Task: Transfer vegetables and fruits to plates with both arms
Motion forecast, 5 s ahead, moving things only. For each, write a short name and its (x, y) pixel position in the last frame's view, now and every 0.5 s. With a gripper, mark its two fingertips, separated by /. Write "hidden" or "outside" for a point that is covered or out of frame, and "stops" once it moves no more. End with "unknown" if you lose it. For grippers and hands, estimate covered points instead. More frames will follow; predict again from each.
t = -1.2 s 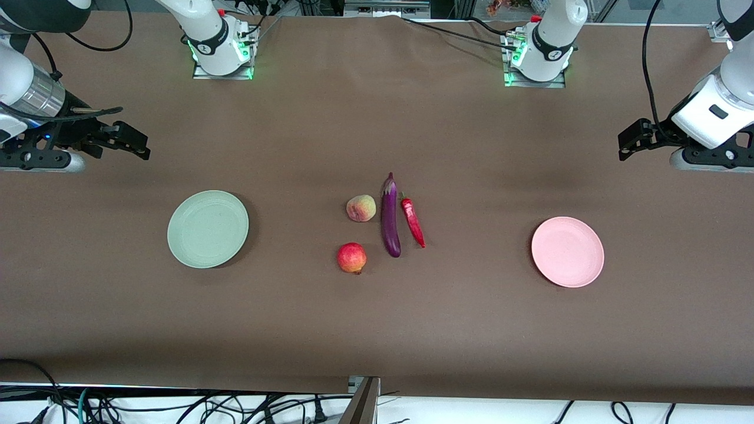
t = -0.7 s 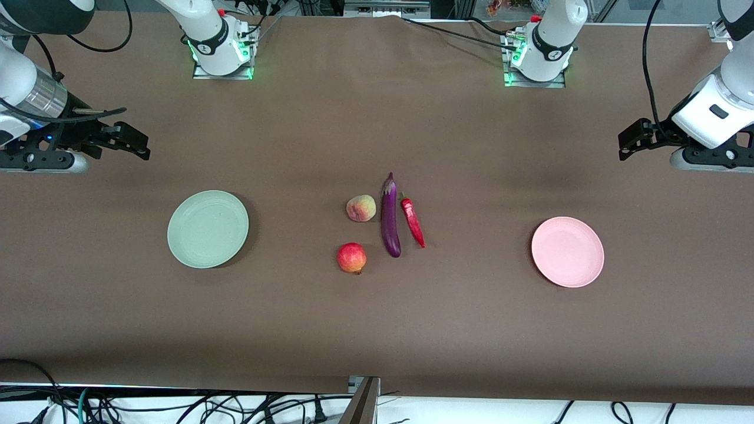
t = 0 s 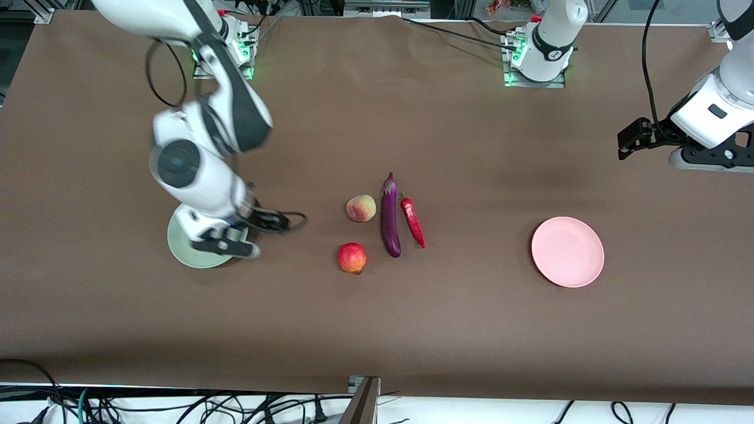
red pomegranate: (351, 258) (351, 258) (351, 258) (326, 259) (252, 254) (212, 243) (206, 239) stops
yellow-pink peach: (360, 208) (360, 208) (360, 208) (360, 208) (360, 208) (360, 208) (360, 208) (360, 208) (360, 208) (353, 209) (319, 211)
red chili pepper: (412, 221) (412, 221) (412, 221) (412, 221) (412, 221) (412, 221) (412, 221) (418, 222) (468, 230) (569, 245) (569, 247)
robot's left gripper: (621, 156)/(670, 159) (620, 156)/(670, 159) (620, 156)/(669, 159) (610, 157)/(658, 160) (522, 180)/(559, 188) (426, 210)/(459, 208) (397, 217)/(425, 212) (407, 219)/(415, 217) (458, 217)/(466, 216) (556, 226)/(566, 226) (549, 226)/(575, 229)
robot's right gripper: (243, 225)/(279, 230) (322, 256)/(352, 265) (338, 254)/(367, 264) (328, 258)/(353, 266) (231, 253)/(263, 255) (187, 239)/(217, 240) (205, 230)/(237, 235) (271, 217)/(301, 231) (326, 202)/(350, 222) (352, 198)/(374, 218) (353, 203)/(372, 219)

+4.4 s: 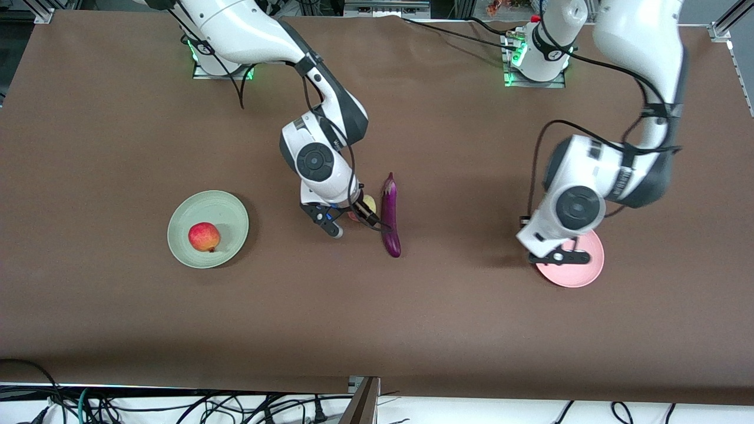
yellow-pink peach: (360, 208) (326, 210) (292, 212) (263, 213) (248, 213) (233, 212) (226, 212) stops
purple eggplant: (390, 217) (390, 217) (390, 217) (395, 217) (415, 217) (434, 218) (467, 221) (512, 227) (553, 233) stops
robot's left gripper: (541, 225)/(551, 225) (554, 226)/(574, 228) (506, 220)/(540, 222) (415, 217)/(446, 214) (376, 217)/(403, 214) (396, 222)/(407, 220) (492, 213)/(505, 212) (562, 228)/(575, 229) (550, 234)/(583, 239) (602, 214)/(651, 217) (625, 179)/(676, 180)
robot's right gripper: (348, 199)/(371, 219) (352, 200)/(373, 219) (329, 206)/(350, 221) (229, 212)/(256, 221) (205, 216)/(232, 223) (188, 213)/(222, 221) (131, 168)/(172, 174) (90, 134)/(133, 136) (67, 135)/(109, 136) (71, 136)/(115, 136) (75, 136)/(123, 137)

